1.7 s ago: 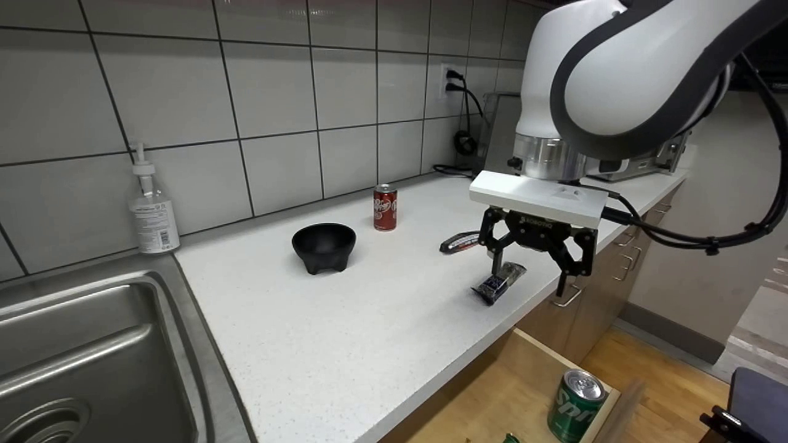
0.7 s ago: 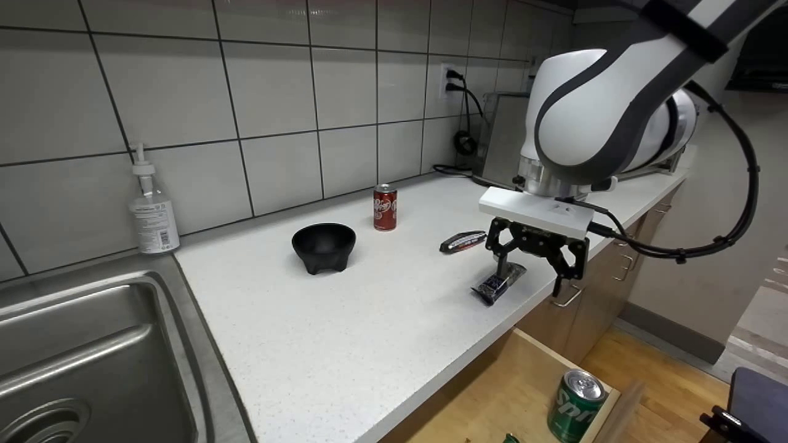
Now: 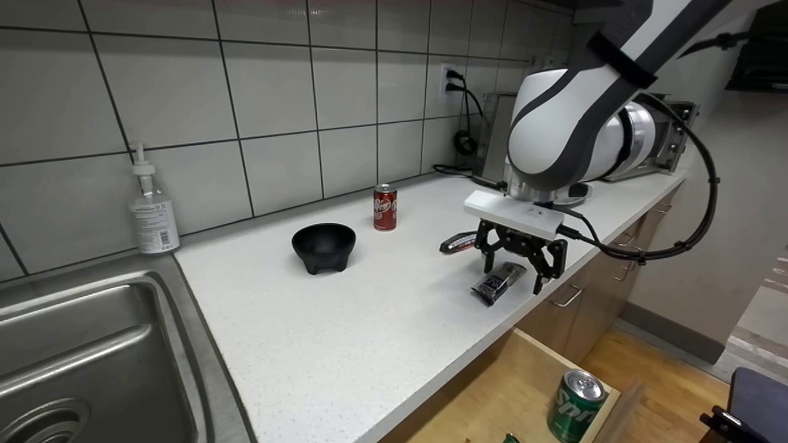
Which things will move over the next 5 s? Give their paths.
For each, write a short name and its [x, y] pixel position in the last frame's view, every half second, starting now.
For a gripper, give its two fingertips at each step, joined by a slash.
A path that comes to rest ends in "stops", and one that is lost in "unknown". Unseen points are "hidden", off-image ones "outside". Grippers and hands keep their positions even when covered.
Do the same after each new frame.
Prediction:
dark blue snack bar: [499, 283] [499, 283] [500, 284] [501, 282] [496, 285] [495, 307] [496, 354] [502, 406] [510, 423] [516, 433] hidden
gripper: [536, 291]/[490, 273] [530, 289]/[485, 272] [519, 291]/[491, 280] [510, 288]/[496, 282] [505, 286]/[489, 280] [504, 309]/[487, 303] [510, 355]/[491, 345] [523, 402]/[502, 388] [533, 419]/[512, 403] [539, 439]/[518, 423] outside/[507, 417]

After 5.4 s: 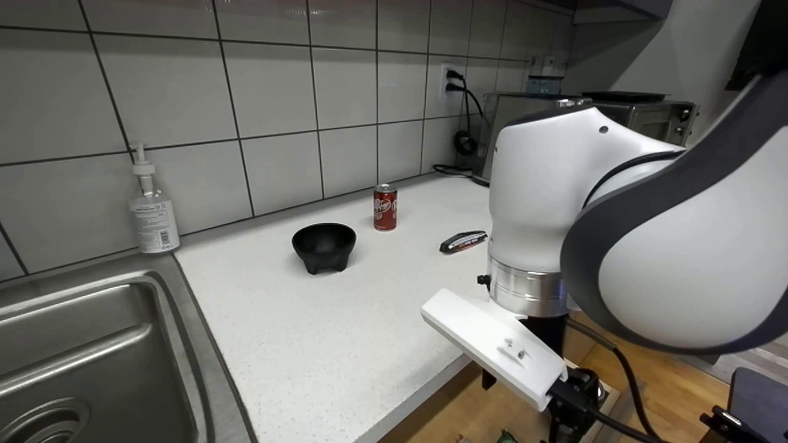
gripper: [553, 434]/[489, 387] [553, 393]/[491, 351] [560, 334]/[501, 303] [554, 285]/[501, 262] [528, 253]/[484, 233] [500, 242]/[462, 225] [488, 240]/[453, 225] [483, 243]/[449, 228] [481, 249]/[448, 235] [470, 247]/[454, 239] [467, 242]/[461, 240]

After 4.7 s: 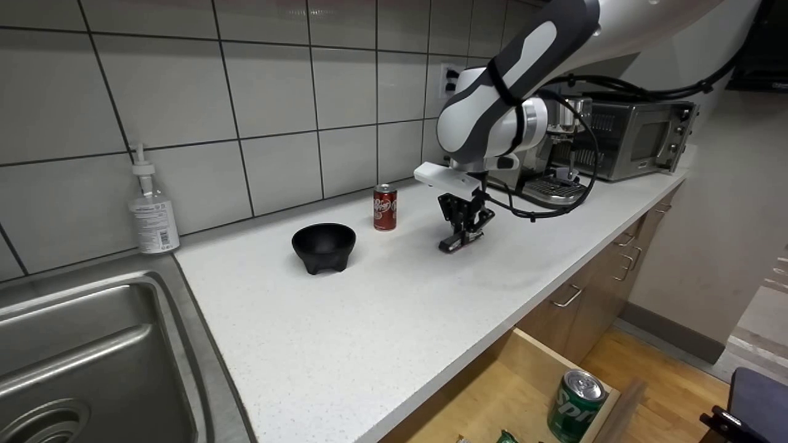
brown and red candy bar: [461, 240] [462, 237] [467, 231] [478, 238] [498, 272] [518, 323] [530, 388] [531, 429] hidden hidden hidden
gripper: [466, 244]/[458, 240] [467, 242]/[462, 239] [469, 231]/[464, 229] [483, 241]/[476, 238] [506, 274]/[498, 271] [529, 322]/[519, 318] [546, 385]/[534, 379] [555, 430]/[543, 422] outside outside outside

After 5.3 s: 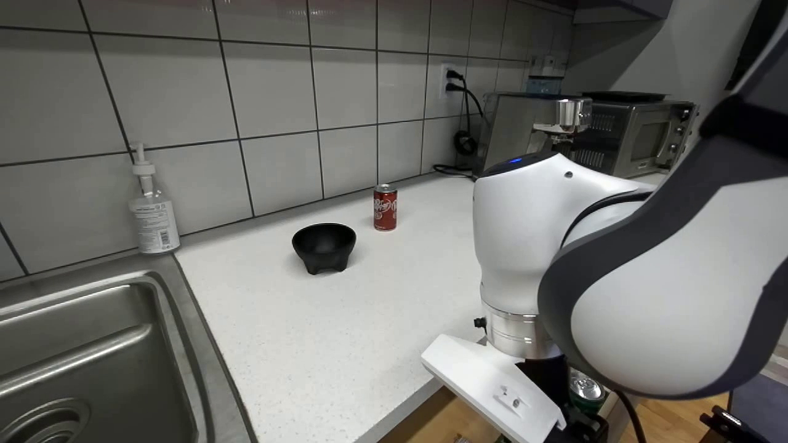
wooden drawer: [517, 409] [517, 409] [517, 409] [517, 409] [517, 409] [517, 409] [517, 409] [517, 409] [517, 409] [513, 408] [501, 406]
gripper: outside/[512, 440] outside/[497, 427] outside/[509, 425] outside outside outside outside outside outside outside outside

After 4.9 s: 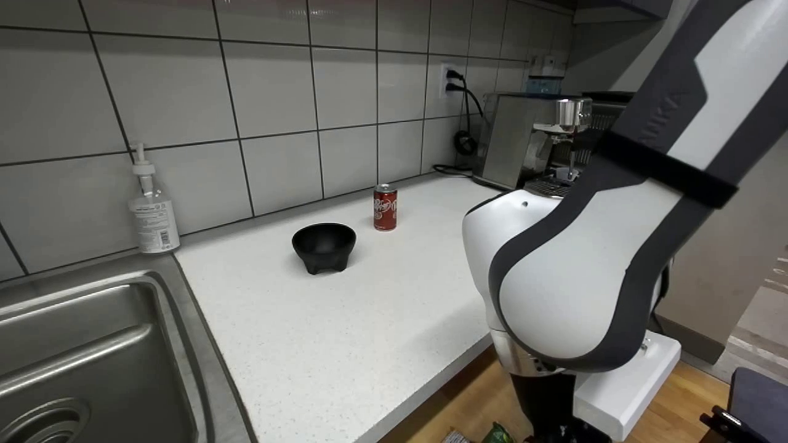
brown and red candy bar: [453, 442] [440, 437] [428, 433] [423, 431] [419, 430] [416, 429] [412, 427] [409, 426] [409, 426] [409, 426] hidden
wooden drawer: [504, 406] [493, 405] [483, 405] [476, 405] [472, 405] [469, 405] [465, 405] [461, 405] stops
green snack packet: [495, 437] [480, 433] [467, 429] [460, 427] [456, 426] [451, 424] [446, 423] [441, 422] [441, 422] [440, 421] [435, 417]
gripper: outside outside [562, 442]/outside [555, 436]/outside [548, 431]/outside [538, 424]/outside [536, 423]/outside [531, 422]/outside [531, 422]/outside [533, 428]/outside [519, 423]/outside

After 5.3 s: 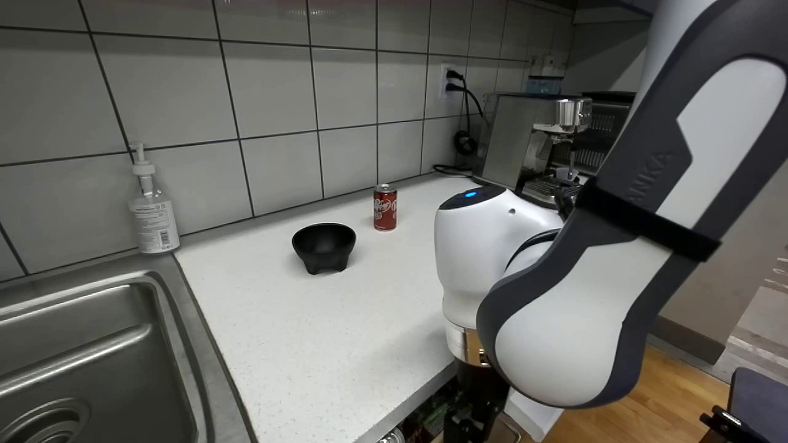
gripper: [510, 422]/outside [501, 434]/outside outside outside [517, 424]/outside [501, 416]/outside [491, 408]/outside [488, 408]/outside [489, 409]/outside [487, 409]/outside [486, 400]/[449, 442]

